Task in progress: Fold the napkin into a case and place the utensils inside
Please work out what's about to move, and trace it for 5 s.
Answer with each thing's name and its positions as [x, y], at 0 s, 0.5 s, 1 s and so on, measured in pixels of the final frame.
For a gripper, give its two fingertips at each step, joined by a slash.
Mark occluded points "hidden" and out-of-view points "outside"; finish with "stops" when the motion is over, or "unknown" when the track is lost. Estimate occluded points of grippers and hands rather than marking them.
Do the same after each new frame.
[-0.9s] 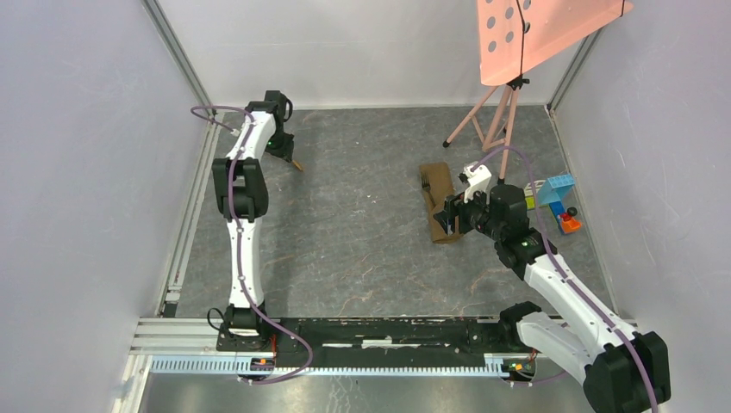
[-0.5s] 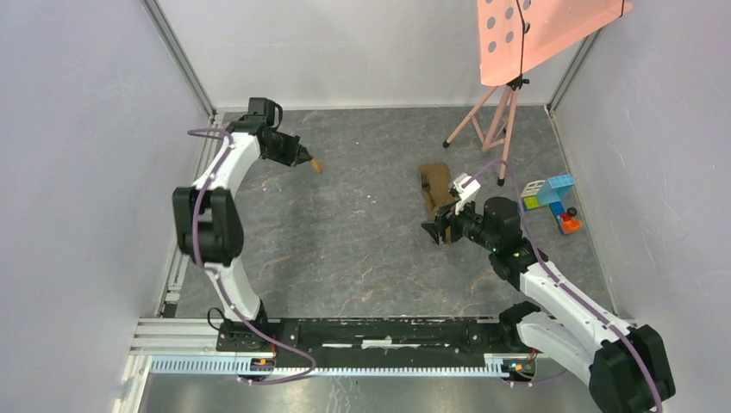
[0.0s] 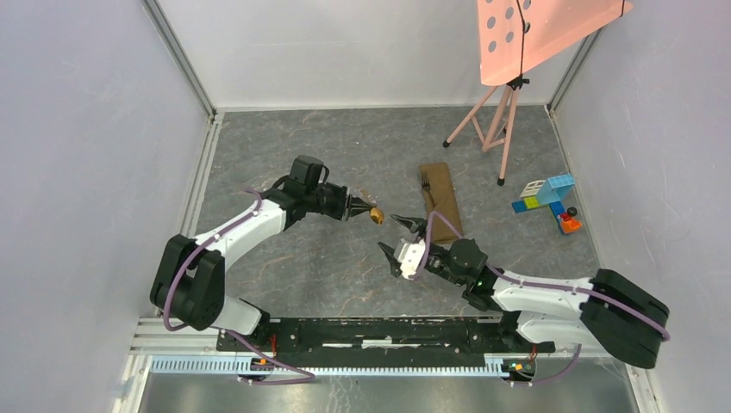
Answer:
gold spoon: [369, 210] [376, 205] [387, 204] [398, 205] [382, 236] [381, 237] [378, 237] [372, 230] stops
robot's left gripper: [374, 205]/[374, 205] [381, 201]/[381, 201] [381, 206]/[382, 202] [364, 210]/[375, 190] [390, 237]/[397, 235] [381, 232]/[392, 236] [379, 240]/[383, 241] [371, 238]/[371, 238] stops
robot's right gripper: [379, 240]/[389, 215] [380, 221]/[388, 207] [379, 205]/[379, 205] [405, 194]/[405, 194] [397, 210]/[397, 210] [396, 210]/[396, 210] [393, 209]/[393, 209] [390, 214]/[403, 210] [375, 225]/[385, 223] [371, 220]/[376, 219] [371, 221]/[374, 220]

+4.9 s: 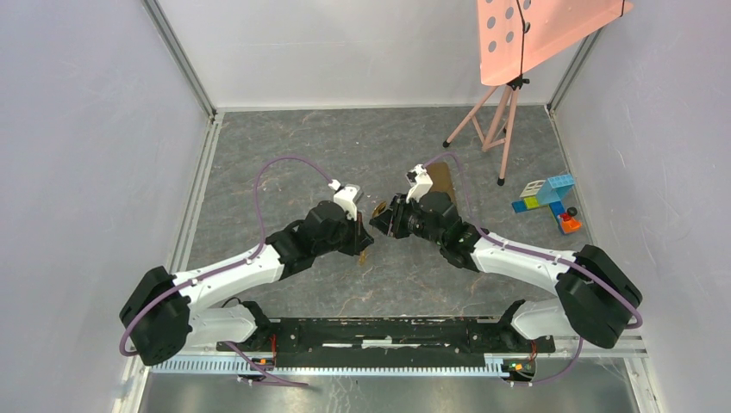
gold spoon: [371, 229] [372, 228] [413, 186] [431, 171] [435, 176] [439, 182] [442, 192] [445, 196] [449, 198] stops
robot's left gripper: [373, 239]/[373, 239] [373, 235]/[373, 235] [377, 234]/[389, 236] [437, 250]/[441, 249] [446, 255]/[448, 255] [447, 254]/[448, 253] [448, 253]/[448, 252] [447, 252]/[448, 252] [447, 252]/[449, 251] [446, 250]/[449, 249] [401, 221]/[413, 221]
robot's right gripper: [371, 221]/[374, 220] [370, 221]/[373, 221] [397, 187]/[397, 187] [436, 154]/[436, 154] [435, 160]/[435, 160] [438, 174]/[438, 174] [442, 188]/[442, 188] [446, 191]/[446, 191] [449, 197]/[449, 197] [455, 196]/[459, 195] [443, 184]/[465, 176]

